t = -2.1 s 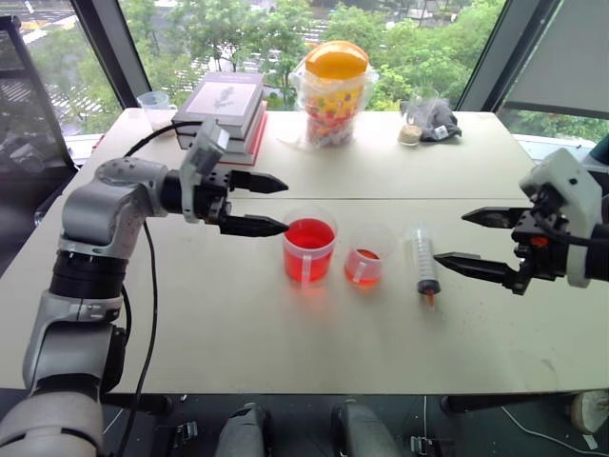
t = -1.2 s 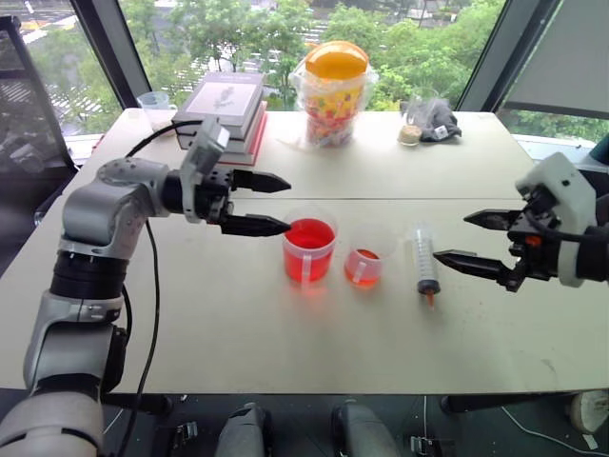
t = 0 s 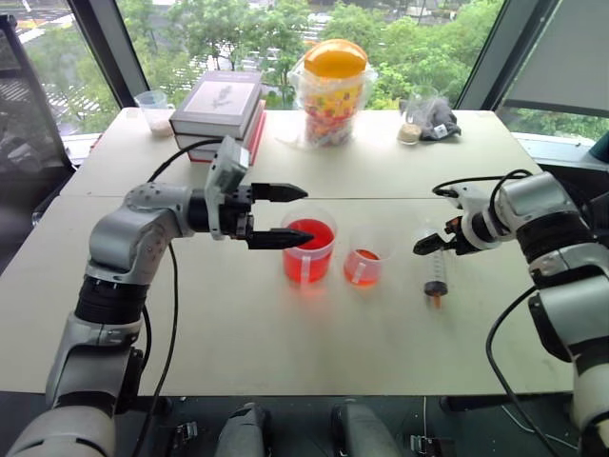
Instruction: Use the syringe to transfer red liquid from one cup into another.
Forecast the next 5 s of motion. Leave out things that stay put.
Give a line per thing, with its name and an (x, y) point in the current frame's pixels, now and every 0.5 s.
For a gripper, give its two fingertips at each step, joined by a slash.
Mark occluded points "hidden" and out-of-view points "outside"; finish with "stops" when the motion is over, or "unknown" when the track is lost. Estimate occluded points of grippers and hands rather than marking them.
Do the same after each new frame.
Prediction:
clear plastic syringe: (433, 260) (453, 267) (459, 182) (358, 149) (328, 165) (323, 181) (318, 197) (317, 199) (316, 198) (316, 195) (317, 186)
left gripper: (308, 194)/(314, 237) (303, 189)/(309, 233) (307, 179)/(312, 223) (297, 154)/(303, 196) (299, 148)/(303, 181) (313, 149)/(315, 169) (327, 150)/(328, 158) (328, 149)/(329, 153) (327, 146)/(328, 151) (326, 140)/(327, 145) (315, 126)/(319, 145)
right gripper: (413, 251)/(422, 248) (422, 251)/(428, 248) (430, 162)/(441, 163) (334, 125)/(358, 118) (307, 142)/(334, 132) (302, 160)/(328, 150) (296, 179)/(323, 168) (295, 182)/(321, 171) (294, 183)/(321, 172) (294, 184)/(321, 172) (295, 176)/(322, 165)

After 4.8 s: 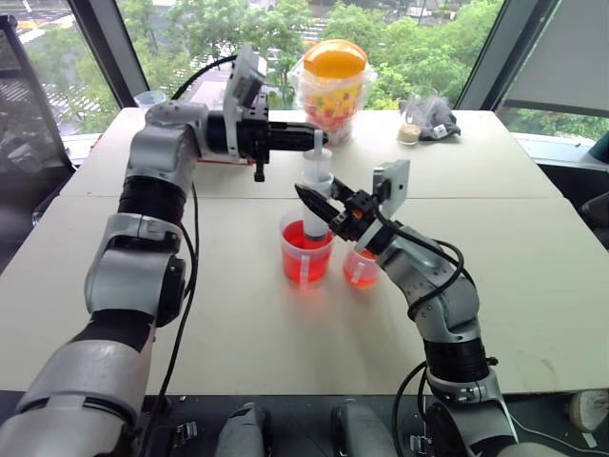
clear plastic syringe: (316, 192) (320, 177) (360, 133) (395, 128) (386, 179) (384, 187) (383, 188) (381, 190) stops
left gripper: (326, 135)/(327, 141) (298, 111)/(305, 151) (291, 127)/(300, 164) (299, 130)/(308, 168) (340, 100)/(349, 141) (378, 98)/(387, 139) (391, 110)/(397, 139) (397, 122)/(399, 135) (399, 129)/(399, 135) (396, 133)/(396, 139) (383, 122)/(388, 154)
right gripper: (294, 184)/(321, 172) (296, 165)/(324, 153) (334, 119)/(367, 107) (369, 112)/(405, 101) (362, 165)/(394, 154) (361, 171)/(392, 160) stops

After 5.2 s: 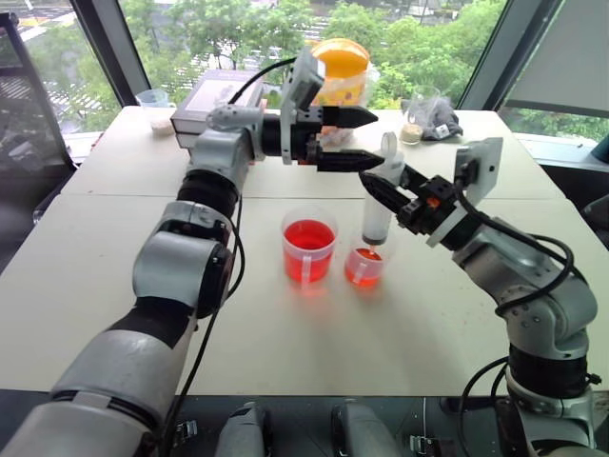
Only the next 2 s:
clear plastic syringe: (382, 194) (382, 195) (400, 214) (422, 242) (444, 269)
left gripper: (378, 118)/(385, 160) (322, 147)/(327, 182) (319, 168)/(321, 205) (316, 181)/(318, 220) (313, 194)/(314, 234)
right gripper: (359, 171)/(390, 159) (359, 172)/(390, 160) (377, 192)/(402, 182) (398, 221)/(415, 214) (420, 249)/(428, 246)

